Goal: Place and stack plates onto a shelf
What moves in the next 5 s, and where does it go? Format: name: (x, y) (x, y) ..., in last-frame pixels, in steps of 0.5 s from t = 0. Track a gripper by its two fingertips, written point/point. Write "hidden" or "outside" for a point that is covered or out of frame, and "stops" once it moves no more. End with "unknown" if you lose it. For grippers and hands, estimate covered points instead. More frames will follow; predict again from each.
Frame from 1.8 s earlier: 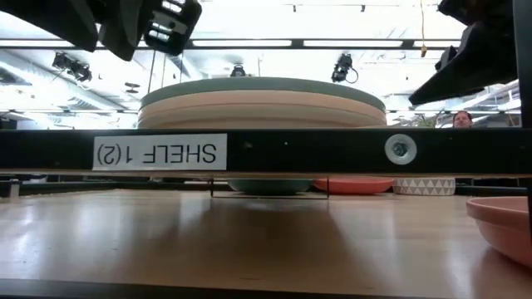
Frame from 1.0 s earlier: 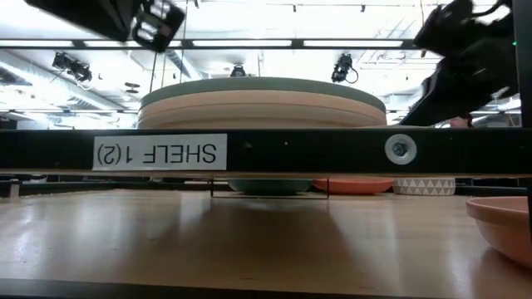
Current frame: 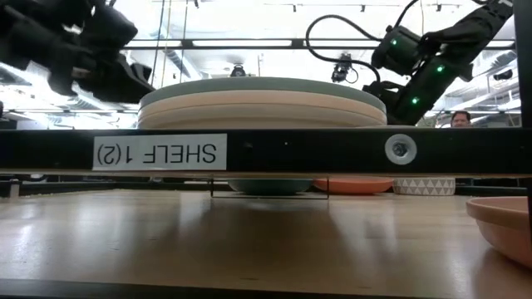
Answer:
red plate: (352, 184) (352, 184) (352, 184) (363, 179) hidden (327, 79) (312, 41) (284, 30) hidden hidden hidden
robot's left gripper: (167, 100)/(167, 100) (172, 99)/(172, 99) (172, 99)/(172, 99) (172, 100)/(172, 100) (173, 97)/(173, 97) (174, 101)/(174, 101) (166, 119)/(166, 119) (166, 118)/(166, 118) (169, 112)/(169, 112) (168, 112)/(168, 112) (184, 128)/(185, 128)
robot's right gripper: (362, 159)/(363, 158) (362, 168)/(364, 165) (371, 194)/(371, 188) (371, 191)/(371, 191) (365, 166)/(365, 166) (347, 104)/(347, 104) (335, 46)/(335, 45) (326, 47)/(325, 46) (309, 120)/(308, 118) (316, 132)/(311, 127) (322, 121)/(315, 113)

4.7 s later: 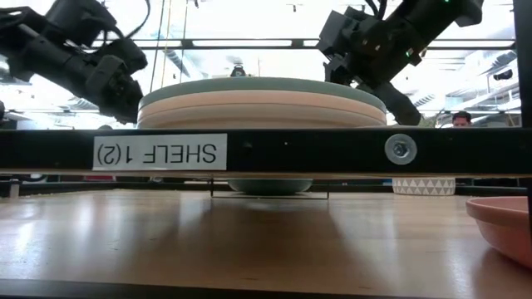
large green plate: (263, 101) (263, 101) (267, 103) (268, 103) (269, 103) (269, 103) (269, 100) (252, 64) (241, 51) stops
dark green plate: (270, 184) (270, 184) (270, 184) (270, 184) (269, 184) (262, 181) (255, 176) (253, 179) hidden hidden hidden
black-framed shelf: (259, 153) (259, 153) (261, 153) (262, 154) (263, 154) (263, 154) (263, 153) (255, 125) (247, 117) stops
stack of peach and beige plates: (262, 118) (262, 118) (266, 119) (268, 120) (269, 120) (269, 120) (269, 117) (252, 88) (241, 77) stops
robot's left gripper: (170, 121)/(170, 120) (193, 137)/(193, 137) (222, 147)/(223, 146) (232, 156)/(238, 152) (229, 170)/(240, 164) (229, 183)/(240, 181) (224, 186)/(228, 187) (234, 177)/(234, 177) (228, 148)/(229, 148) (219, 88)/(219, 88) (216, 36)/(216, 36)
robot's right gripper: (315, 128)/(309, 120) (331, 107)/(326, 100) (367, 82)/(360, 79) (389, 90)/(380, 86) (373, 77)/(366, 73) (350, 56)/(346, 55) (348, 55)/(344, 55) (357, 58)/(352, 57) (361, 64)/(356, 62) (360, 63)/(356, 61) (388, 56)/(383, 55)

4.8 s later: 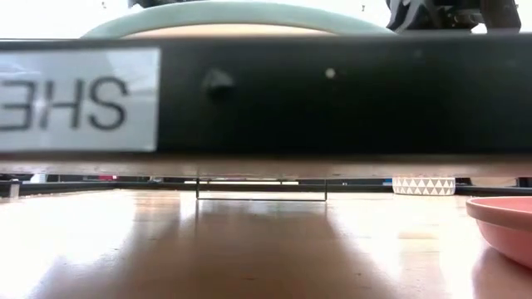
large green plate: (239, 48) (239, 48) (239, 48) (239, 48) (239, 48) (242, 52) (247, 57) (251, 71) (249, 104) stops
black-framed shelf: (246, 116) (246, 116) (246, 116) (246, 116) (246, 116) (248, 120) (250, 126) (251, 138) (243, 158) stops
stack of peach and beige plates: (239, 76) (239, 76) (239, 76) (239, 76) (239, 76) (241, 78) (246, 82) (250, 94) (248, 121) stops
robot's left gripper: (224, 51)/(224, 51) (186, 33)/(186, 32) (187, 81)/(188, 81) (204, 97)/(204, 96) (206, 96)/(213, 91) (242, 61)/(242, 56) (251, 83)/(247, 87) (253, 94)/(250, 102) (248, 96)/(245, 105) (261, 70)/(257, 73) (259, 26)/(254, 10)
robot's right gripper: (363, 66)/(359, 64) (411, 48)/(405, 51) (449, 64)/(439, 69) (495, 64)/(478, 69) (527, 51)/(503, 59) (522, 51)/(499, 58) (482, 57)/(467, 63) (468, 62)/(456, 67) (468, 63)/(456, 68) (473, 64)/(460, 69) outside

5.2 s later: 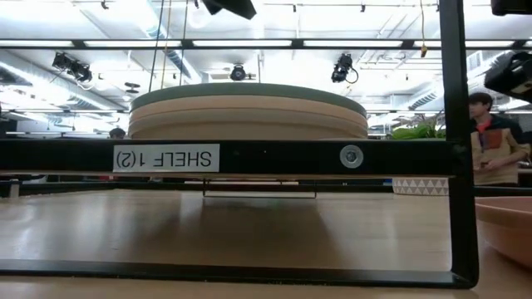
terracotta plate: (522, 231) (524, 231) hidden (507, 60) (426, 35) (293, 64) (253, 78) (249, 80) (249, 83) (248, 92) (248, 93)
robot's left gripper: (251, 13)/outside (239, 2)/outside (237, 0)/outside outside outside outside outside outside (173, 39)/(163, 26) (159, 52)/(147, 38) (132, 62)/(117, 50)
robot's right gripper: outside outside outside outside (425, 86)/(425, 86) (304, 93)/(304, 93) (269, 105)/(270, 109) (292, 41)/(292, 48) (317, 60)/(313, 68) (324, 106)/(318, 110) (355, 36)/(349, 43)

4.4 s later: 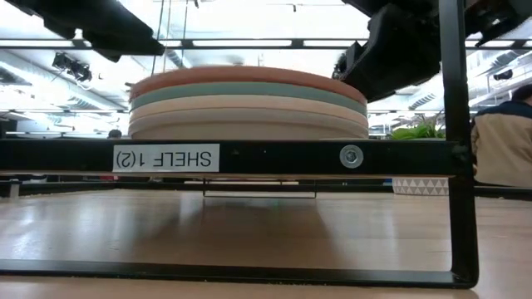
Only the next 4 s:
robot's left gripper: (162, 46)/(149, 31) (139, 58)/(124, 44) (119, 50)/(106, 38) (132, 69)/(124, 65) (126, 88)/(123, 87) stops
robot's right gripper: (325, 107)/(319, 111) (338, 37)/(333, 45) (405, 53)/(399, 59) (416, 68)/(411, 73) (423, 73)/(422, 74) (430, 80)/(429, 82) stops

